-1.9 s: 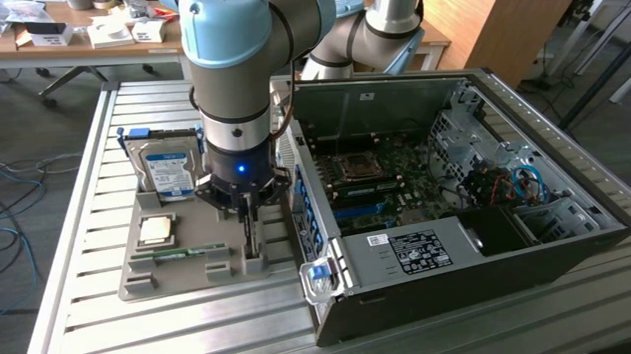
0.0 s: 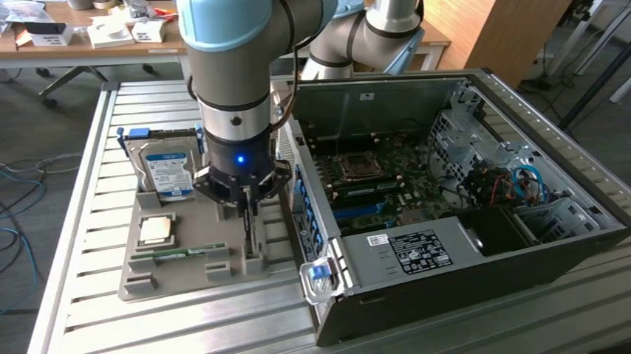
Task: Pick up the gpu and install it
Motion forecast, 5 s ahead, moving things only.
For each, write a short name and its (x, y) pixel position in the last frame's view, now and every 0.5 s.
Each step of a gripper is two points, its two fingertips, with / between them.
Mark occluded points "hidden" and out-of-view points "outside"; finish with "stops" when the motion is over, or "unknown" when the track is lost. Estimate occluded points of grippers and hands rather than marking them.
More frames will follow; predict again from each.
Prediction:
graphics card: (248, 219) (248, 214) (248, 208) (247, 198) (245, 188) (245, 178) (244, 169) (244, 159) (243, 150) (242, 141) (241, 132)
gripper: (255, 211)/(245, 212) (255, 205)/(244, 206) (254, 198)/(244, 200) (254, 190)/(243, 191) (253, 180)/(241, 181) (253, 170)/(240, 171) (252, 160)/(239, 161) (251, 151)/(238, 152) (251, 143)/(237, 144) (250, 134)/(236, 135) (250, 126)/(236, 127)

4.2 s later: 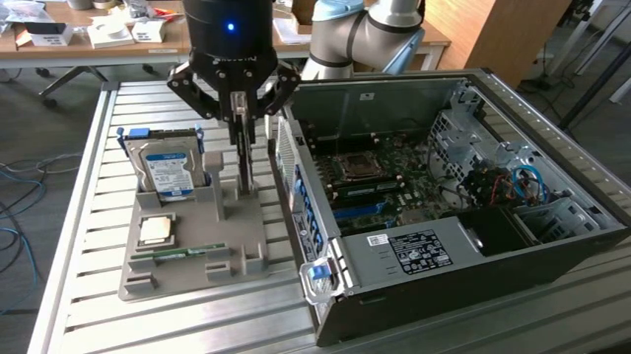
graphics card: (243, 147) (242, 138) (241, 130) (241, 123) (241, 123) (243, 122) (249, 122) (258, 121) (270, 120) (287, 118) (302, 117)
gripper: (250, 139)/(237, 140) (250, 131)/(236, 132) (249, 124)/(235, 125) (249, 119)/(235, 120) (249, 119)/(235, 119) (251, 118)/(236, 119) (257, 118)/(243, 119) (265, 117)/(251, 118) (277, 116)/(263, 117) (290, 114)/(277, 115) (304, 113)/(291, 114)

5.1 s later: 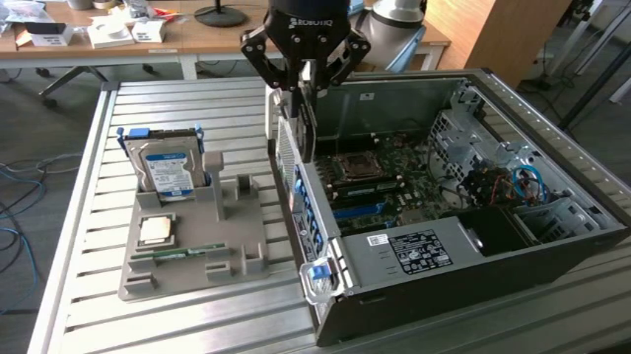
graphics card: (305, 117) (317, 117) (332, 115) (347, 114) (362, 113) (373, 112) (385, 111) (397, 110) (408, 109) (415, 109) (418, 109)
gripper: (307, 113)/(294, 114) (321, 111)/(309, 112) (337, 110)/(324, 111) (350, 109)/(337, 109) (362, 107)/(350, 108) (375, 106)/(363, 107) (389, 105)/(378, 105) (402, 103)/(391, 104) (414, 102)/(403, 103) (423, 101)/(412, 102) (425, 101)/(414, 102)

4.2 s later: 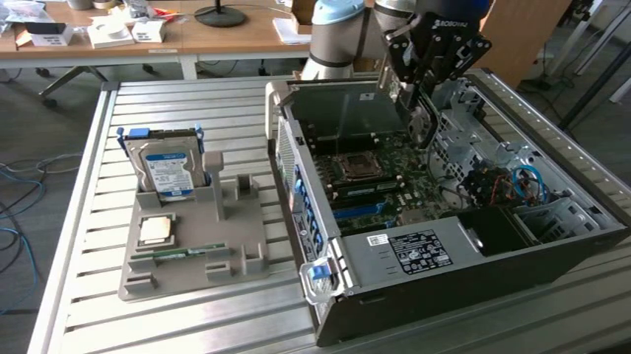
graphics card: (413, 109) (416, 109) (419, 109) (421, 108) (422, 108) (423, 108) (426, 109) (429, 110) stops
gripper: (418, 102)/(407, 102) (425, 101)/(414, 102) (425, 101)/(414, 102) (428, 101)/(417, 102) (429, 101)/(418, 102) (430, 100)/(419, 102) (432, 101)/(422, 102) (436, 102)/(426, 103) (440, 103)/(430, 104) stops

